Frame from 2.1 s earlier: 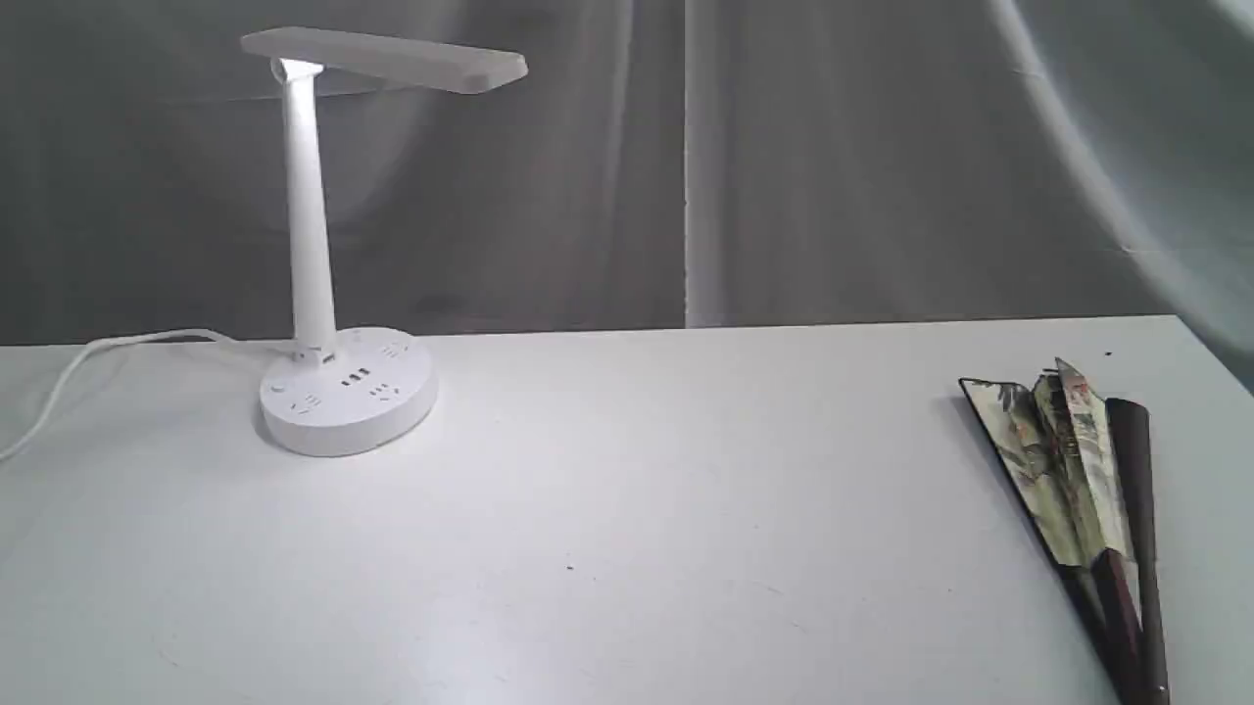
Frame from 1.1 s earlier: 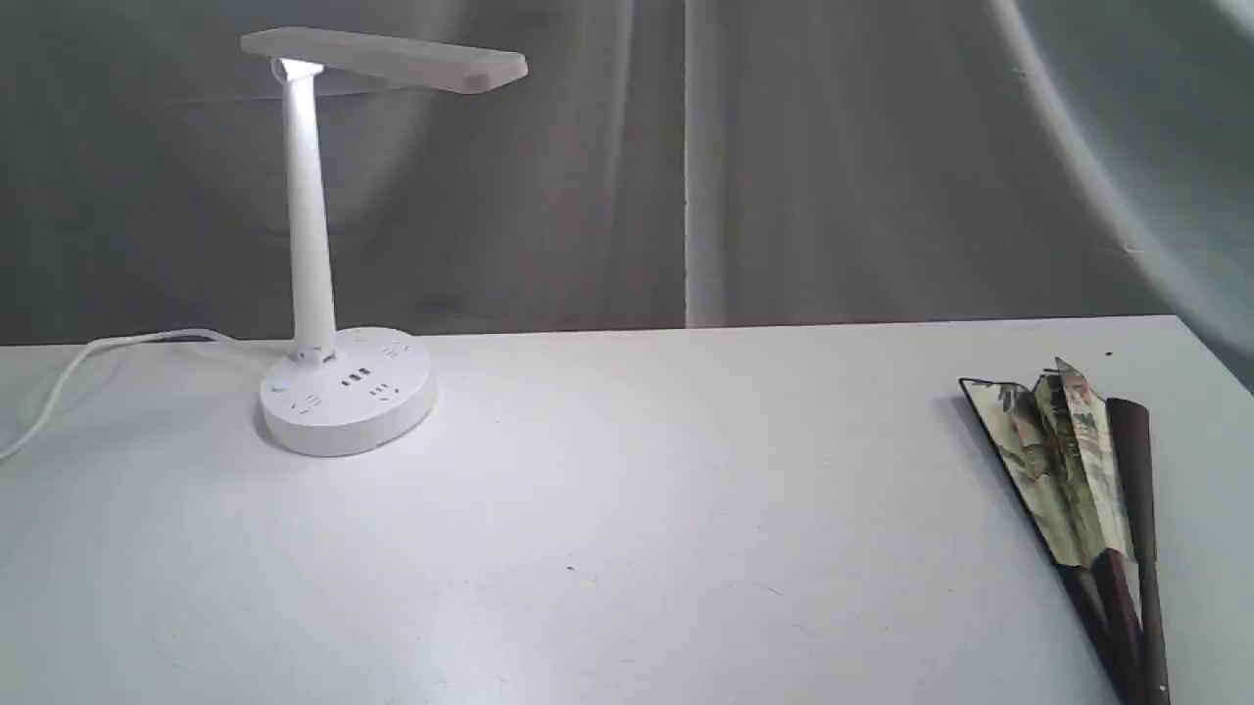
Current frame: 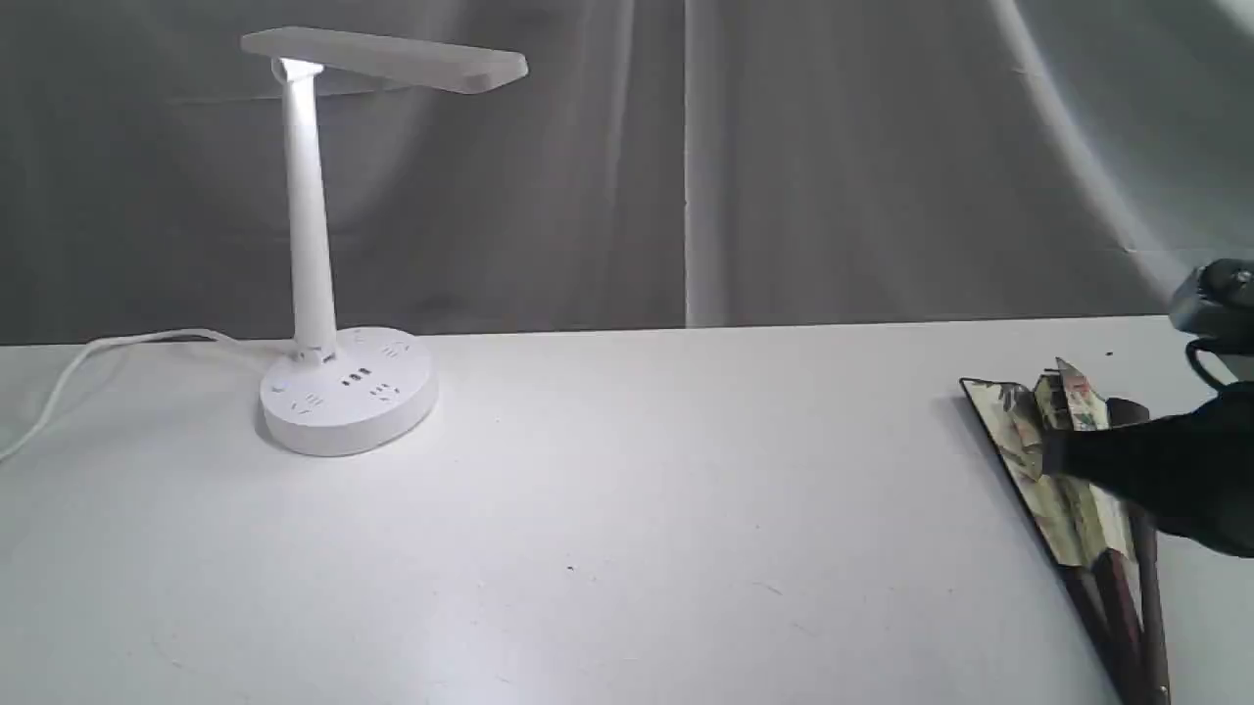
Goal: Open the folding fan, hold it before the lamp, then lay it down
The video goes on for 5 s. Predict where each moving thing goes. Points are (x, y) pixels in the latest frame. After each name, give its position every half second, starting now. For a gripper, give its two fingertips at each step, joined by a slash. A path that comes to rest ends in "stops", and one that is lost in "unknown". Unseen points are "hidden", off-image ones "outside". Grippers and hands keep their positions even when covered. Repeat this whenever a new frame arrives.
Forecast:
painted folding fan: (1084, 501) (1084, 501) (1084, 501) (1084, 501) (1084, 501) (1081, 499) (1075, 496) (1041, 469) (884, 437) (743, 440) (696, 443)
robot's left gripper: outside outside outside (21, 453)/(21, 453) (264, 536)/(264, 536) (274, 540)/(274, 540) (274, 539)/(274, 539) (289, 550)/(289, 550) (330, 484)/(330, 484) (414, 486)/(414, 486) (468, 528)/(468, 528)
robot's right gripper: (1117, 489)/(1117, 489) (1169, 517)/(1169, 517) (1190, 569)/(1190, 569) (1159, 550)/(1225, 574) (1133, 576)/(1219, 614) (1124, 575)/(1154, 587) (1131, 563)/(1148, 570) (1114, 519)/(1132, 525) (933, 486)/(949, 488) (795, 482)/(810, 482) (754, 488)/(769, 487)

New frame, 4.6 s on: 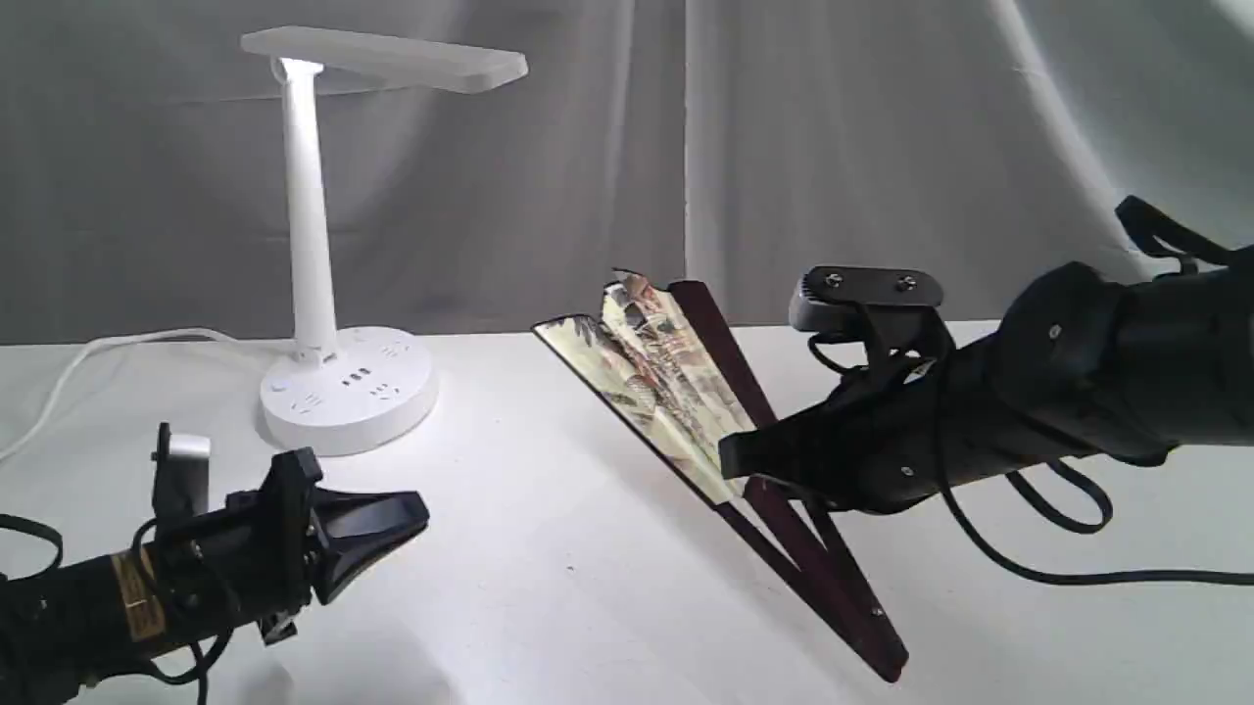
painted folding fan: (717, 443) (691, 443) (679, 443) stops
robot's left gripper: (426, 506)/(426, 506) (483, 520)/(483, 520) (368, 486)/(368, 486) (182, 595)/(182, 595) (333, 536)/(333, 536) (284, 450)/(284, 449) (413, 421)/(414, 417) (459, 436)/(471, 367) (523, 420)/(546, 349) (535, 422)/(558, 347) (564, 404)/(571, 330)
robot's right gripper: (781, 484)/(796, 483) (753, 487)/(768, 486) (753, 485)/(768, 483) stops

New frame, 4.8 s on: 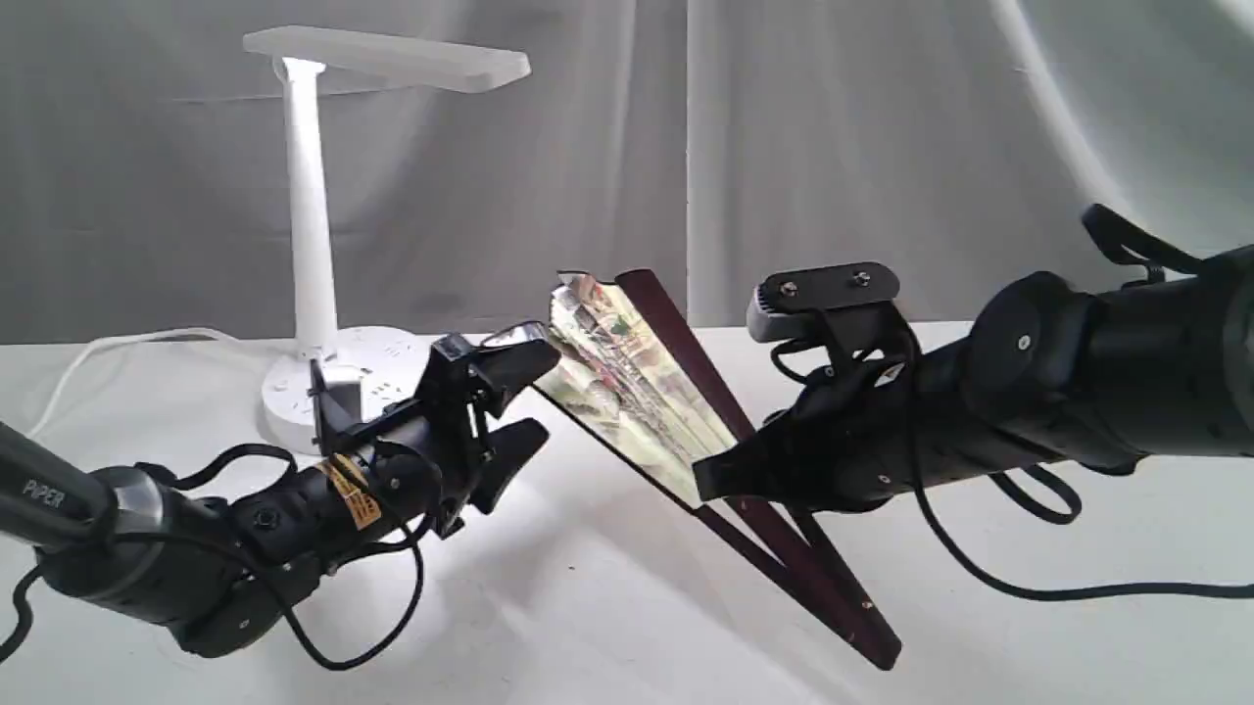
painted folding fan: (678, 437) (679, 439) (679, 441) (680, 447) (683, 469) (662, 483) (628, 512) (624, 506) (625, 490) (625, 481) (625, 476)
robot's left gripper: (544, 422)/(554, 347) (565, 417)/(573, 363) (571, 386)/(572, 379) (575, 385)/(575, 383) (581, 386)/(581, 384) (587, 398)/(586, 396) (552, 423)/(552, 422) (574, 459)/(574, 457) (574, 409)/(574, 407) stops
robot's right gripper: (755, 479)/(769, 475) (755, 479)/(769, 476) (755, 479)/(769, 476) (752, 480)/(767, 477) (724, 486)/(788, 475) (728, 456)/(804, 447) (834, 434)/(906, 439) (790, 442)/(845, 447) (1030, 413)/(1074, 414) (874, 444)/(874, 444) (1175, 499)/(1175, 499)

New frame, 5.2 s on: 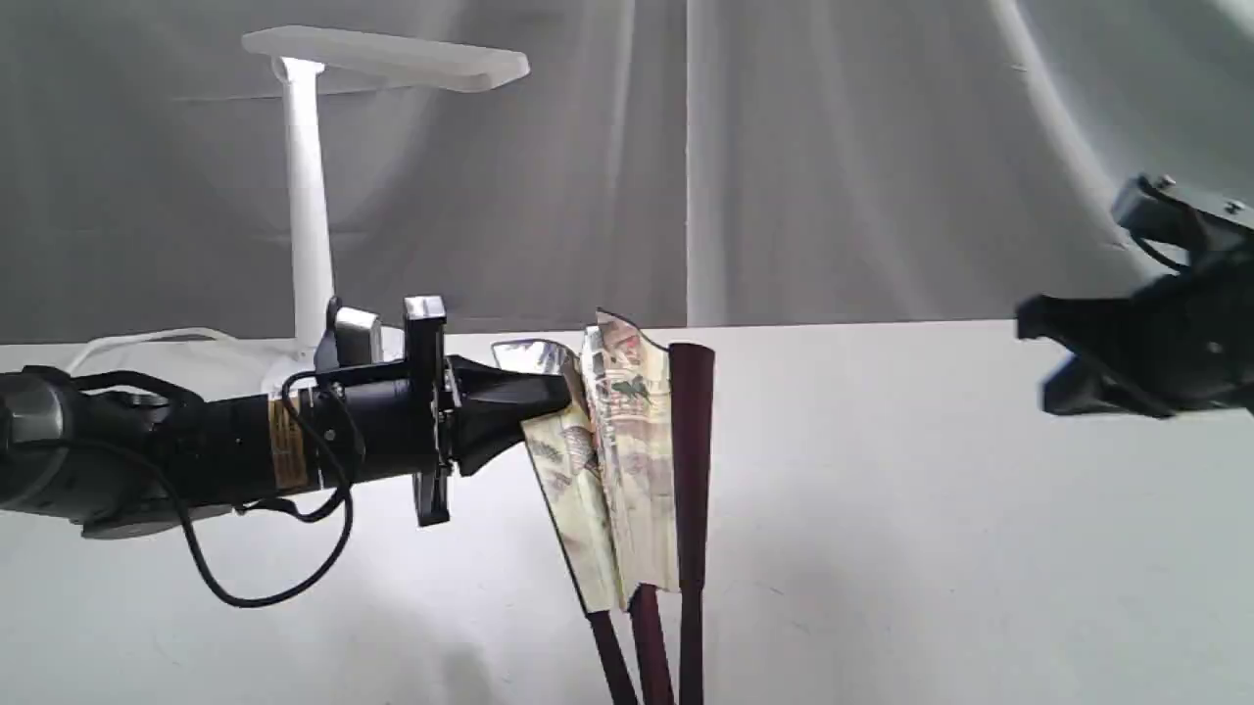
robot's right gripper: (1032, 392)/(1032, 392) (849, 371)/(849, 371) (789, 464)/(802, 482) (800, 425)/(800, 424) (1168, 334)/(1168, 334) (1068, 285)/(1068, 285) (1020, 279)/(1020, 279) (1013, 453)/(1013, 453) (840, 413)/(840, 413) (793, 462)/(793, 462) (778, 441)/(793, 496)

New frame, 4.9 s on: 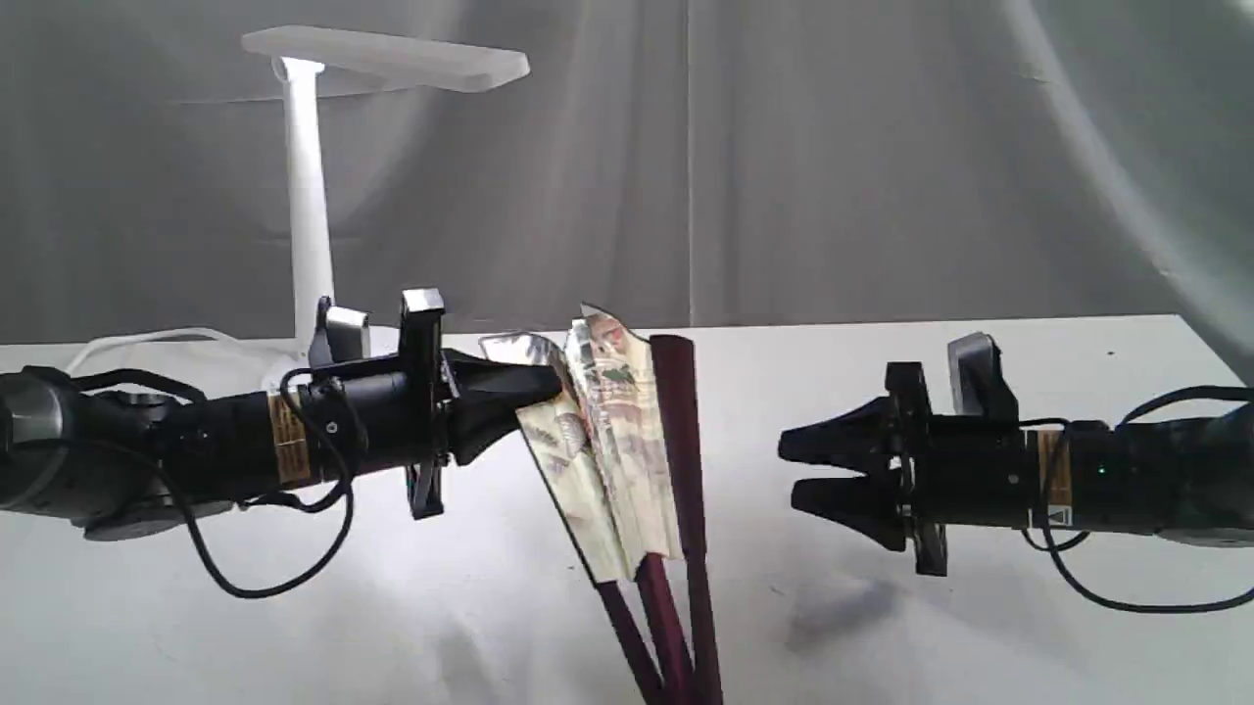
painted folding fan: (615, 466) (615, 480) (629, 485) (642, 490) (667, 498) (671, 493) (681, 426) (675, 369) (663, 320) (649, 300) (632, 301)
robot's left gripper: (564, 393)/(565, 391) (560, 393)/(560, 391) (577, 428)/(577, 426) (593, 432)/(593, 430) (615, 408)/(616, 406) (624, 420)/(624, 418) (558, 354)/(558, 352) (413, 295)/(413, 293) (359, 298)/(358, 296) (329, 311)/(329, 309) (300, 355)/(300, 353)
robot's right gripper: (781, 450)/(792, 492) (743, 406)/(758, 466) (706, 384)/(723, 444) (690, 408)/(710, 466) (686, 404)/(702, 453) (686, 415)/(687, 420) (781, 326)/(781, 332) (848, 302)/(847, 308) (890, 303)/(889, 307) (942, 299)/(941, 304) (958, 321)/(957, 326)

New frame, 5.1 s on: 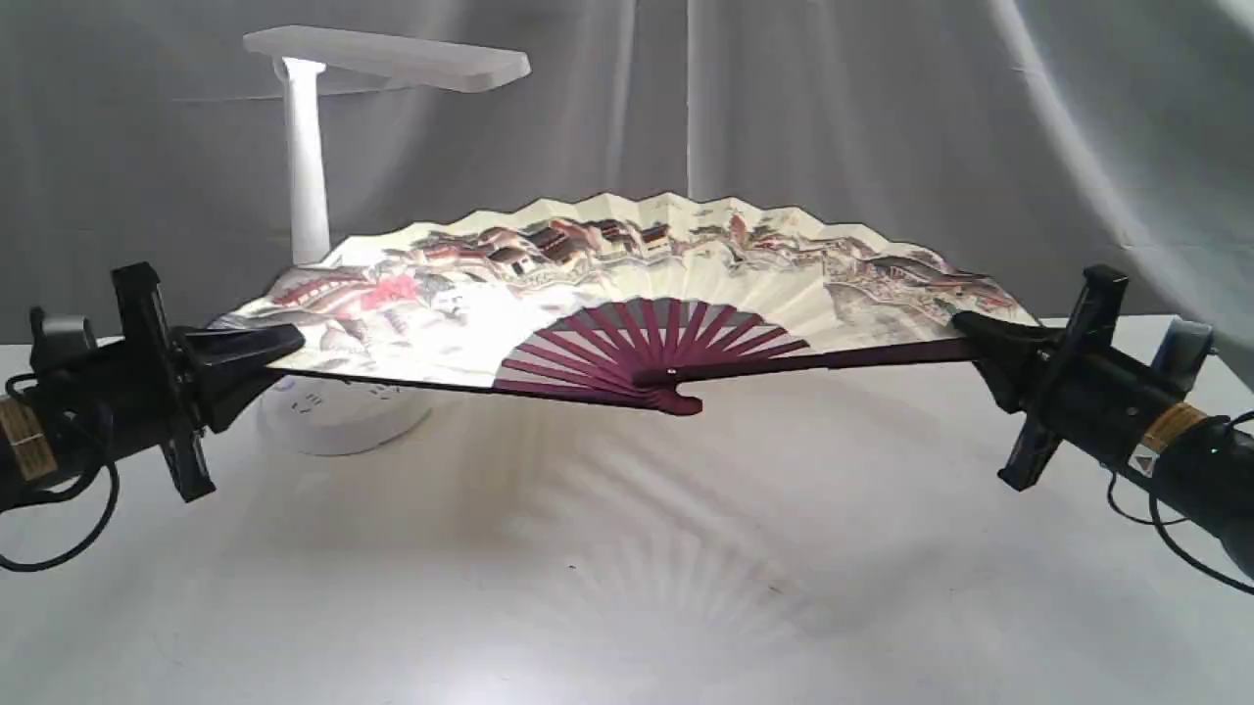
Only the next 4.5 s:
painted folding fan: (629, 302) (619, 229) (621, 188) (619, 180) (624, 163) (629, 163) (642, 235) (678, 409) (684, 507) (666, 541)
robot's left gripper: (298, 338)/(297, 335) (272, 295)/(272, 293) (257, 260)/(256, 258) (253, 249)/(252, 246) (244, 219)/(244, 217) (243, 216)/(243, 214) (253, 241)/(253, 239) (304, 461)/(304, 459) (326, 545)/(326, 542) (312, 596)/(315, 474)
robot's right gripper: (964, 318)/(962, 323) (983, 229)/(981, 234) (998, 177)/(996, 182) (999, 176)/(997, 181) (1012, 143)/(1009, 148) (1011, 143)/(1009, 148) (1010, 183)/(1008, 188) (1055, 411)/(1054, 416) (1059, 489)/(1059, 500) (1069, 457)/(1082, 568)

